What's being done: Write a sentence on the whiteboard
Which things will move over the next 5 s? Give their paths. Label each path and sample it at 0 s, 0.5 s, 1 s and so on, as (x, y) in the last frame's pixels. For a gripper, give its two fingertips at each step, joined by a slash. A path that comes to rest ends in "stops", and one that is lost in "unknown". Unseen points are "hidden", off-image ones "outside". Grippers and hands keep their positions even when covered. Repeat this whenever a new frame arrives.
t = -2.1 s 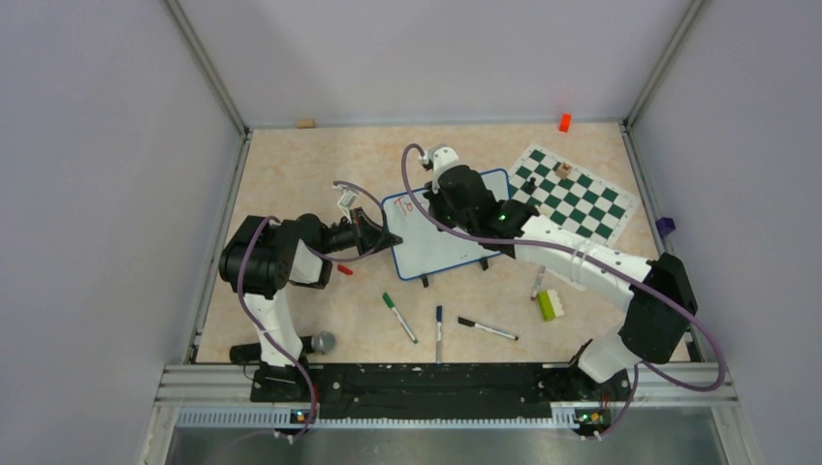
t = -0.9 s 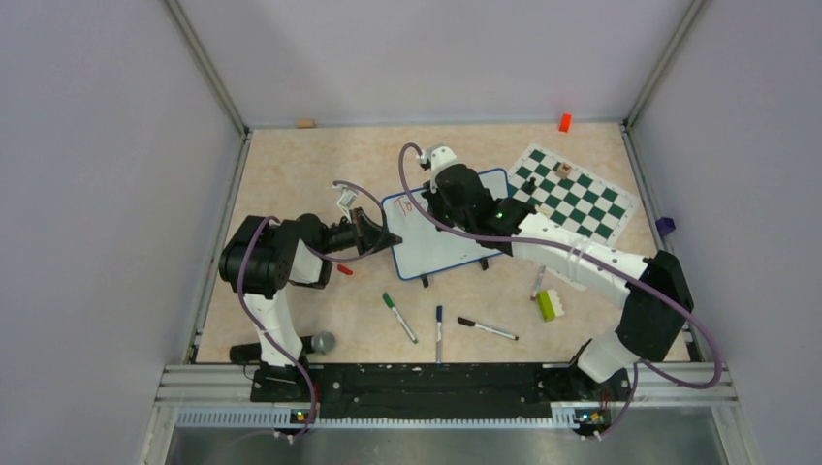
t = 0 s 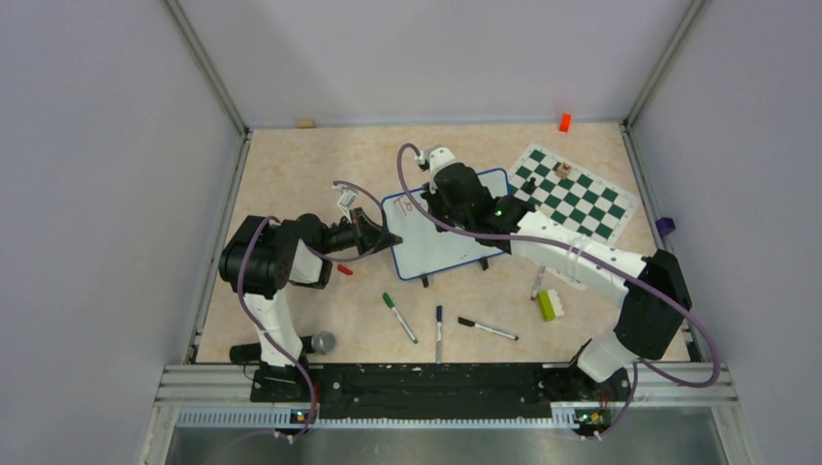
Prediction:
red marker: (421, 200) (421, 195) (420, 191) (421, 193) (423, 196) (427, 196) (435, 193) (444, 194) (448, 193) (447, 194) (440, 196)
robot's right gripper: (432, 211)/(434, 210) (429, 204)/(432, 203) (429, 201)/(431, 200) (429, 202)/(431, 200) (432, 207)/(434, 206) (434, 210)/(437, 209) (441, 204)/(444, 203) (451, 205)/(453, 204) (451, 202)/(454, 201) (450, 204)/(453, 203) (444, 209)/(446, 208)

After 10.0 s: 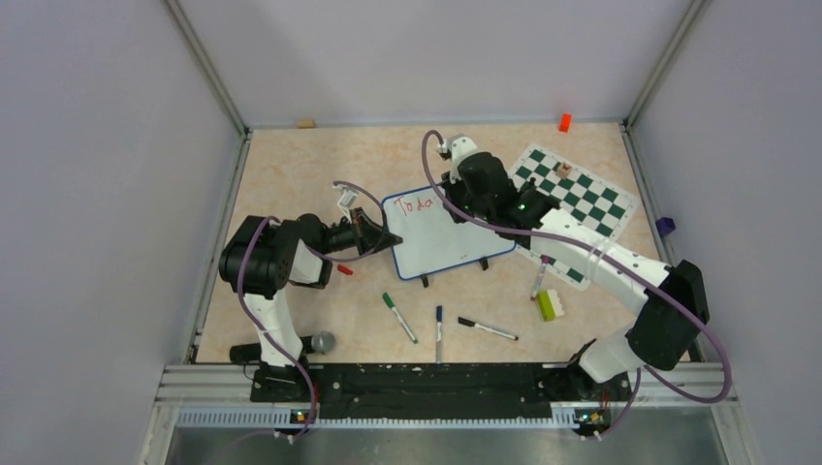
red marker: (442, 190) (441, 191) (441, 193) (441, 195) (442, 194) (442, 191) (443, 192) (443, 196) (447, 198) (454, 198) (466, 204)
robot's right gripper: (447, 202)/(449, 201) (448, 203)/(450, 202) (448, 204)/(450, 202) (449, 208)/(451, 207) (450, 205)/(452, 204) (450, 201)/(452, 200) (451, 202)/(453, 201) (452, 212)/(454, 211) (449, 213)/(451, 212) (453, 205)/(455, 204) (467, 213)/(469, 212)

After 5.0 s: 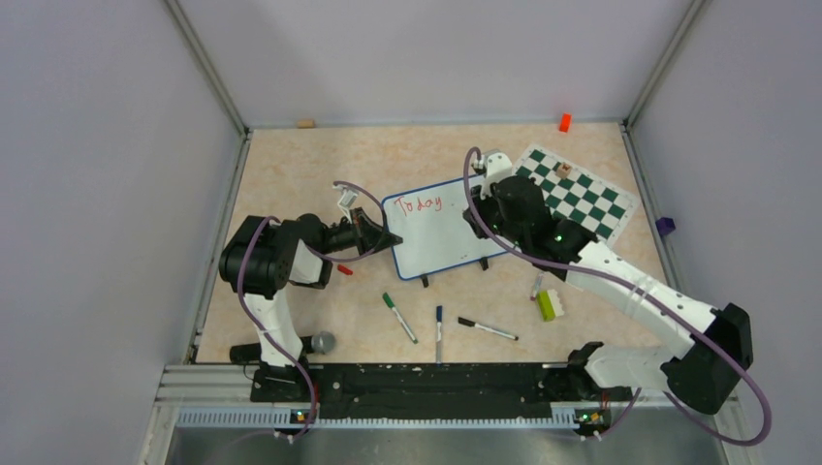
red marker: (466, 204) (468, 202) (469, 200) (466, 198) (465, 198) (471, 199) (469, 200) (462, 198) (460, 195) (457, 192) (455, 190)
robot's right gripper: (467, 212)/(470, 211) (474, 209)/(476, 208) (475, 205)/(478, 204) (471, 200)/(474, 199) (467, 201)/(470, 200) (477, 203)/(479, 202) (476, 205)/(478, 204) (462, 205)/(464, 204) (459, 202)/(462, 201) (459, 198)/(461, 197) (458, 195)/(460, 194)

